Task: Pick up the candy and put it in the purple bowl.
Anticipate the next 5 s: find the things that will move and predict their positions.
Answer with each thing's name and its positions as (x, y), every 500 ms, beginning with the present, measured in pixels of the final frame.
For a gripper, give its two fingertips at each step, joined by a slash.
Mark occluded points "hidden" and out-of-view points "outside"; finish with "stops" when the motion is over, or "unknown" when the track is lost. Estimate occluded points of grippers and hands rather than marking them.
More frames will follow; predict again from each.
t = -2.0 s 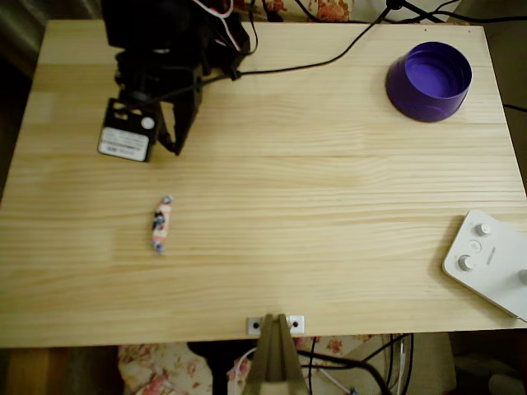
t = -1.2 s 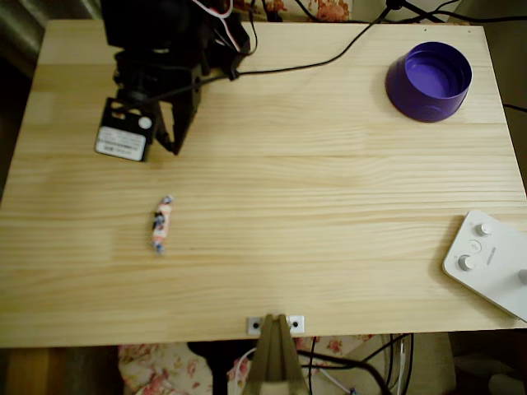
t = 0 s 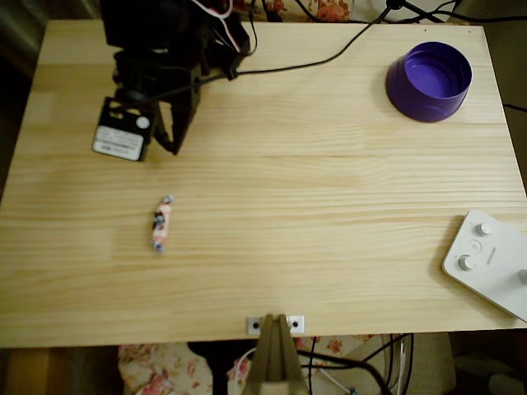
gripper: (176, 155)/(175, 154) (178, 155)/(178, 155) (178, 155)/(178, 155) (181, 155)/(180, 155) (181, 155)/(180, 155) (185, 151)/(184, 151) (178, 166)/(177, 165) (176, 195)/(175, 195) (178, 220)/(145, 214) (175, 233)/(123, 222) (166, 231)/(122, 219)

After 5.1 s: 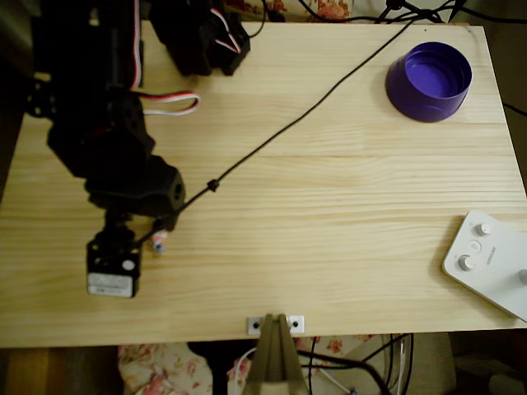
wrapped candy: (162, 224) (160, 225) (159, 224) (152, 215) (159, 184) (213, 124) (298, 52) hidden hidden (456, 7) (468, 15)
gripper: (165, 232)/(125, 221) (166, 222)/(147, 216) (166, 222)/(155, 218) (161, 216)/(149, 211) (159, 195)/(145, 191) (223, 130)/(207, 131) (306, 58)/(292, 67) outside/(378, 8) outside (452, 9)/(448, 22) (466, 14)/(464, 27)

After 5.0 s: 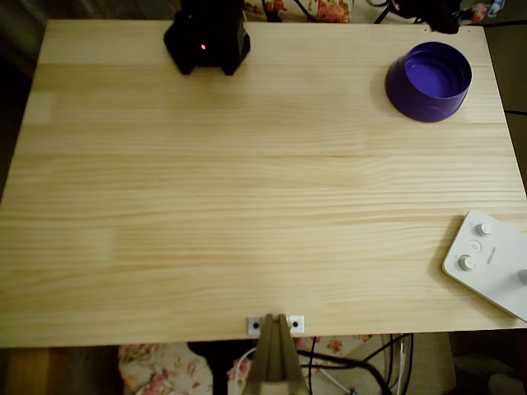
wrapped candy: (468, 15) (472, 21) (431, 72) stops
gripper: (466, 14)/(464, 27) (469, 21)/(467, 35) (468, 29)/(462, 63) (456, 51)/(452, 64) (393, 94)/(393, 95) (331, 137)/(330, 137) (217, 168)/(216, 168) (174, 156)/(173, 156) (181, 149)/(180, 149) stops

